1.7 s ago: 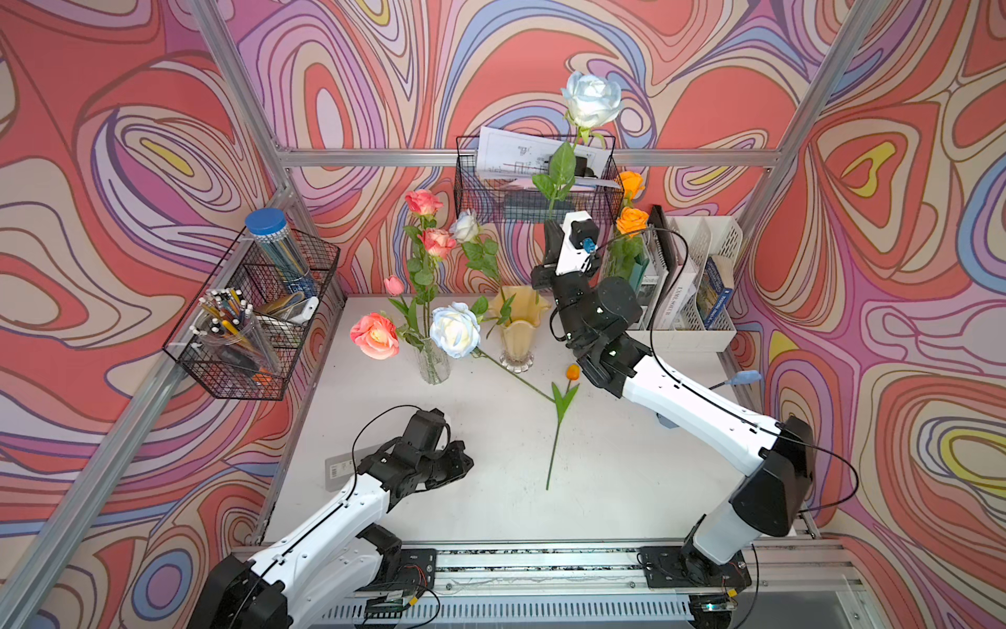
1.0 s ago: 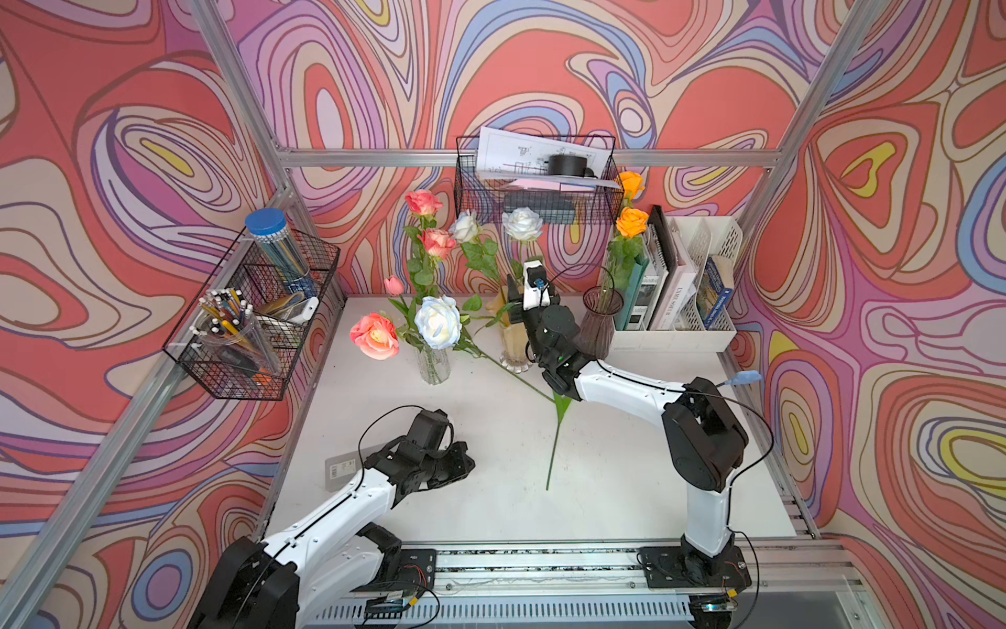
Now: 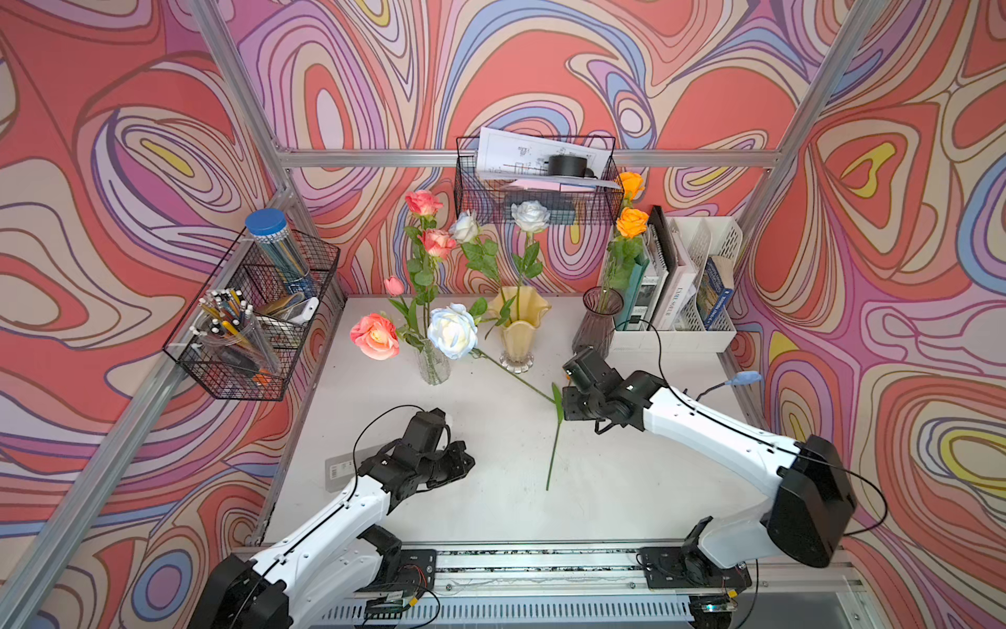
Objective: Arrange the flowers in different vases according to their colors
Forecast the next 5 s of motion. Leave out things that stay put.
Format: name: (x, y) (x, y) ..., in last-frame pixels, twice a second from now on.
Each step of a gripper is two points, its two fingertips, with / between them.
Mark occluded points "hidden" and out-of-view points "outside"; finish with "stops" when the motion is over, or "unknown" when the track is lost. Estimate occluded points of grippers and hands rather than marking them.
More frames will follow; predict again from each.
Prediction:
orange tulip: (561, 415) (561, 415) (557, 416) (565, 374) (603, 266) (635, 170) (644, 166) (625, 203) (612, 249) (606, 269) (600, 282)
orange rose: (492, 362) (492, 362) (476, 360) (450, 357) stops
robot's left gripper: (472, 463)/(474, 462) (471, 468)/(472, 468) (470, 472)/(471, 471) (470, 471)/(472, 471) (470, 471)/(472, 470) (470, 474)/(471, 473) (471, 474)/(472, 473) (475, 470)/(476, 469) (475, 463)/(476, 462) (456, 453)/(457, 452) (435, 450)/(436, 449)
robot's right gripper: (565, 403)/(587, 402) (548, 437)/(569, 436) (550, 444)/(558, 443) (561, 444)/(562, 444) (591, 356)/(592, 356) (617, 239)/(618, 239) (630, 222)/(632, 222) (612, 250)/(614, 250) (601, 268)/(614, 268) (617, 254)/(641, 256) (517, 365)/(534, 359)

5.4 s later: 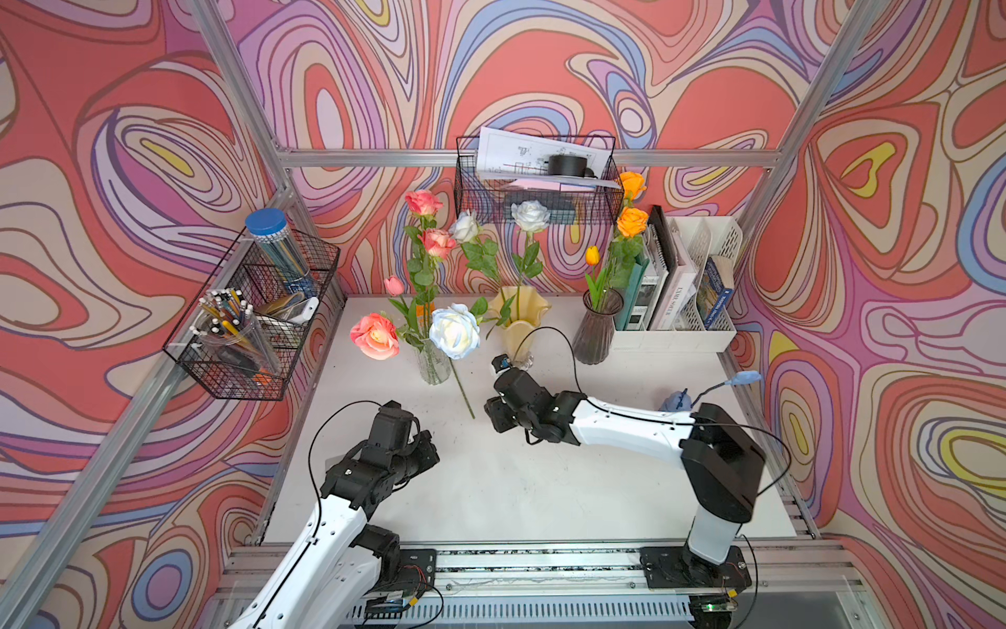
orange rose: (446, 359) (446, 359) (446, 359) (469, 373) (501, 395) (521, 406) (529, 403) (538, 399) (600, 381) (661, 214) (645, 215)
robot's right gripper: (487, 407)/(504, 400) (456, 407)/(472, 400) (452, 396)/(466, 389) (479, 400)/(481, 400) (538, 445)/(554, 436) (517, 426)/(533, 415) (524, 415)/(525, 414) (545, 408)/(546, 407) (613, 394)/(614, 393) (651, 245)/(653, 246) (633, 227)/(635, 228)

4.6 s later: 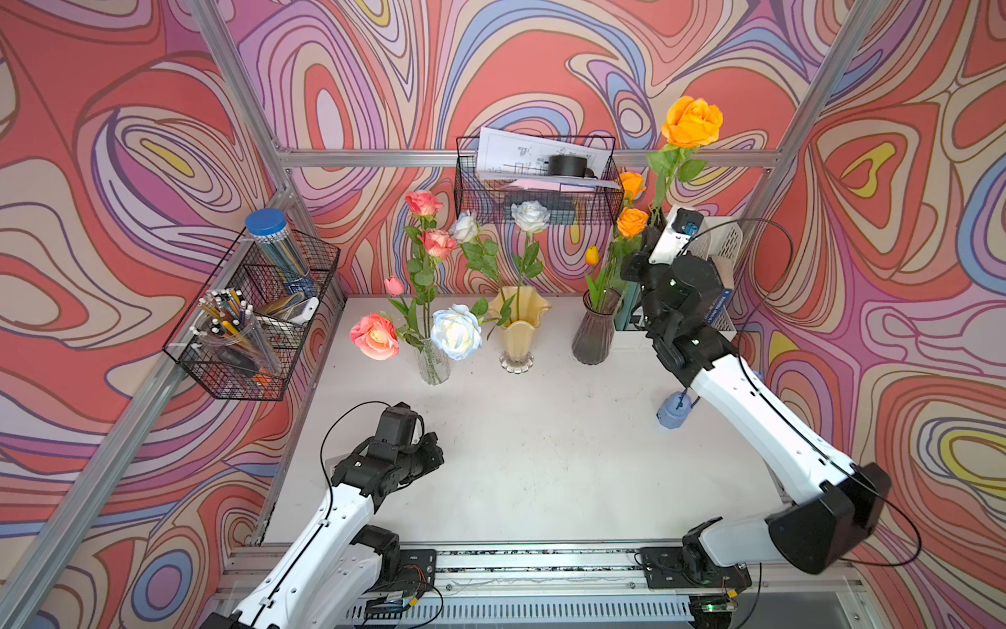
orange rose: (673, 181) (638, 223) (604, 265) (589, 276) stops
robot's left gripper: (439, 452)/(441, 452) (440, 452)/(441, 451) (441, 448)/(442, 447) (418, 416)/(453, 403) (342, 407)/(380, 384) (360, 402)/(399, 391) (379, 391)/(417, 386) (383, 383)/(421, 380) stops
robot's right gripper: (649, 229)/(651, 229) (628, 233)/(630, 234) (618, 244)/(661, 248) (627, 366)/(669, 373) (637, 364)/(680, 371) (629, 352)/(670, 355) (627, 351)/(669, 354) (635, 363)/(676, 367) (645, 356)/(685, 363) stops

